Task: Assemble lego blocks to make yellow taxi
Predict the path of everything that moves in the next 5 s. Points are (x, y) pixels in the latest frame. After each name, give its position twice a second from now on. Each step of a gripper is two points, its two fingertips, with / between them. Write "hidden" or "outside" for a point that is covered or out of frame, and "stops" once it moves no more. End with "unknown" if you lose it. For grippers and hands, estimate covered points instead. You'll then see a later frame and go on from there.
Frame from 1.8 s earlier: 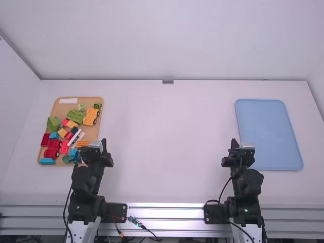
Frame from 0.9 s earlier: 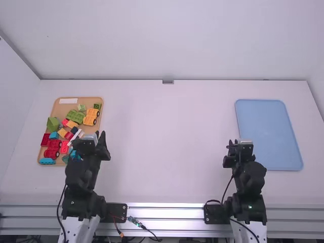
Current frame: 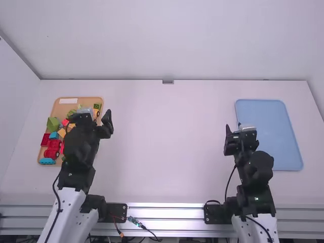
yellow lego car base with wheels: (91, 117) hidden hidden (91, 117) (91, 117) (91, 117) (91, 117) (91, 117) (91, 117) (92, 116) (110, 122)
robot's left gripper: (93, 111)/(109, 111) (98, 117)/(117, 114) (93, 117)/(114, 112) (78, 112)/(101, 106) (76, 103)/(99, 104) (73, 113)/(92, 114) (81, 116)/(95, 118) (84, 118)/(97, 120) (84, 117)/(97, 119) (87, 121)/(96, 122) (87, 122)/(95, 122)
robot's right gripper: (227, 125)/(237, 123) (227, 105)/(246, 103) (219, 101)/(243, 98) (214, 105)/(238, 102) stops

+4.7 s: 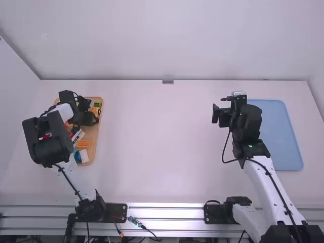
yellow lego car base with wheels: (92, 115) (121, 127) (150, 138) (162, 145) (163, 148) (163, 151) stops
robot's left gripper: (88, 120)/(95, 121) (88, 116)/(96, 117) (135, 126)/(140, 133) (158, 146)/(158, 156) (158, 142)/(158, 161) (145, 132)/(149, 152) (85, 115)/(106, 118) (55, 144)/(71, 130) (51, 135)/(64, 120) (57, 136)/(67, 126) (57, 136)/(66, 127)
robot's right gripper: (214, 105)/(237, 102) (214, 104)/(237, 102) (214, 105)/(237, 103) (213, 105)/(237, 103) (213, 106)/(236, 104) (213, 105)/(237, 103) (213, 105)/(237, 102) (207, 105)/(230, 101) stops

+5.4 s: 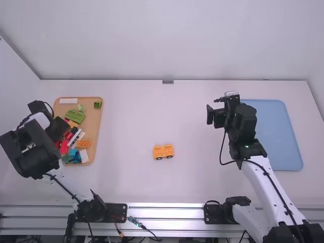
small yellow lego block: (62, 133) hidden hidden hidden hidden (88, 105) (130, 112) (156, 116) (161, 117) (163, 117) (164, 117)
robot's left gripper: (59, 136)/(66, 129) (61, 138)/(68, 131) (62, 137)/(67, 132) (62, 135)/(65, 132) (60, 129)/(62, 126) (74, 111)/(78, 109) (140, 111)/(143, 114) (158, 115)/(160, 119) (164, 119)/(165, 122) stops
robot's right gripper: (208, 105)/(231, 101) (208, 106)/(231, 102) (208, 106)/(231, 102) (208, 105)/(231, 101) (206, 105)/(229, 100) (200, 101)/(220, 95) (185, 106)/(191, 96) (171, 120)/(169, 109) (166, 123)/(163, 112) (162, 121)/(160, 115) (162, 119)/(161, 115)

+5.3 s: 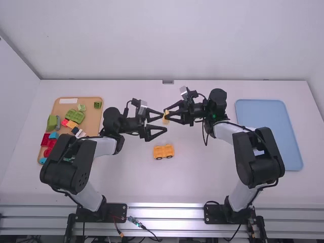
small yellow lego block: (166, 117) (177, 107) (181, 121) (178, 133) (170, 140) hidden (143, 154) stops
robot's left gripper: (164, 115)/(166, 129) (155, 121)/(159, 131) (145, 126)/(155, 133) (118, 105)/(132, 118) (95, 107)/(105, 123) (81, 107)/(91, 126) (80, 108)/(91, 127) (80, 107)/(91, 126) (93, 106)/(102, 126) (112, 111)/(118, 132) (138, 126)/(140, 147)
robot's right gripper: (165, 116)/(165, 112) (175, 106)/(176, 103) (177, 117)/(181, 114) (179, 132)/(180, 127) (159, 141)/(159, 136) (140, 148)/(139, 143) (141, 154)/(140, 150) (140, 156)/(138, 138) (146, 129)/(148, 110) (158, 120)/(165, 101) (176, 139)/(183, 120)

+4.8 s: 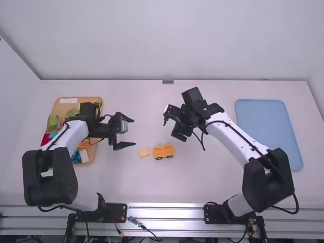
robot's left gripper: (133, 121)/(134, 142) (140, 136)/(143, 155) (138, 142)/(144, 161) (141, 140)/(147, 157) (143, 143)/(147, 155) (144, 145)/(148, 158) (147, 143)/(151, 155) (143, 146)/(147, 156) (144, 147)/(147, 155) stops
robot's right gripper: (172, 134)/(178, 115) (176, 143)/(182, 124) (175, 156)/(177, 136) (170, 159)/(170, 139) (169, 161)/(169, 141) (167, 160)/(167, 141) (167, 162)/(166, 142) stops

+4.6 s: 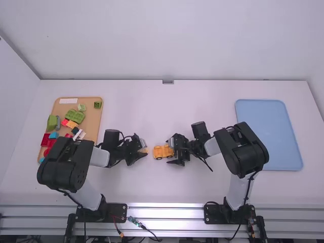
small yellow lego block: (144, 150) (145, 149) (146, 149) (148, 149) (152, 149) (155, 149) (157, 149) stops
robot's left gripper: (144, 148)/(147, 154) (145, 148)/(147, 153) (145, 143)/(147, 148) (151, 143)/(152, 148) (153, 144)/(154, 149) (159, 144)/(160, 149) (160, 144)/(160, 150) stops
robot's right gripper: (167, 161)/(166, 142) (164, 161)/(163, 142) (164, 157)/(164, 141) (164, 159)/(164, 141) (163, 155)/(162, 144) (162, 153)/(162, 143) (164, 155)/(165, 145) stops

